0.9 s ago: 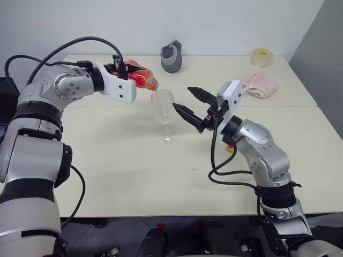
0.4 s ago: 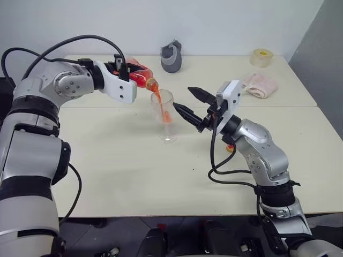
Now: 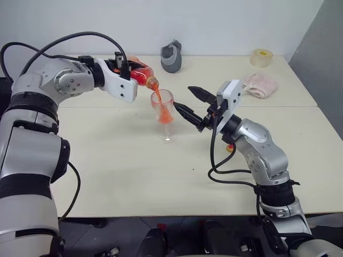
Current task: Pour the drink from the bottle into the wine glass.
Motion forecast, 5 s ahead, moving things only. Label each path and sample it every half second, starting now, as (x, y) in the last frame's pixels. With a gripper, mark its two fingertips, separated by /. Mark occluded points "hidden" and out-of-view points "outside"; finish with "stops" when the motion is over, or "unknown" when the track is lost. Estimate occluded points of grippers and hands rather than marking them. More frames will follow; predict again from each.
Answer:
plastic bottle of red drink: (134, 70) (133, 68) (132, 65) (133, 69) (135, 74) (123, 67) (104, 66) (95, 103) (103, 117) (105, 117) (107, 117)
left gripper: (145, 66)/(136, 78) (144, 64)/(135, 77) (143, 62)/(133, 74) (143, 63)/(135, 76) (144, 65)/(137, 80) (130, 61)/(119, 68) (111, 63)/(91, 61) (101, 99)/(81, 99) (110, 112)/(88, 112) (116, 117)/(92, 116) (119, 130)/(96, 128)
right gripper: (173, 102)/(188, 87) (173, 102)/(188, 87) (173, 102)/(188, 87) (173, 102)/(188, 87) (174, 102)/(189, 87) (174, 111)/(188, 95) (175, 129)/(186, 110) (178, 150)/(187, 130) (178, 152)/(187, 131) (179, 149)/(189, 130) (184, 148)/(196, 131)

